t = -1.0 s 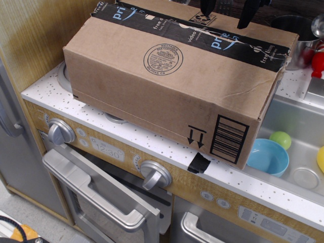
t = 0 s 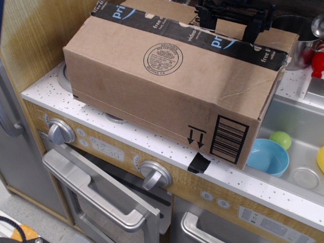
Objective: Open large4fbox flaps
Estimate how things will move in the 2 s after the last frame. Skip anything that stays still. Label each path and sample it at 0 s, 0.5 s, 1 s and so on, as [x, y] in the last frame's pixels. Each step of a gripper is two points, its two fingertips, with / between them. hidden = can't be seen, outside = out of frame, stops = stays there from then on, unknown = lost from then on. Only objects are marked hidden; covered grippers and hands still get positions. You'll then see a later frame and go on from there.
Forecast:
cardboard box flap with round stamp: [171, 57] [169, 51] [164, 46] [149, 64] [133, 100]
black robot gripper: [206, 33]/[247, 47] [198, 19]/[245, 34] [178, 7]/[226, 21] [148, 48]/[201, 61] [132, 101]/[181, 112]

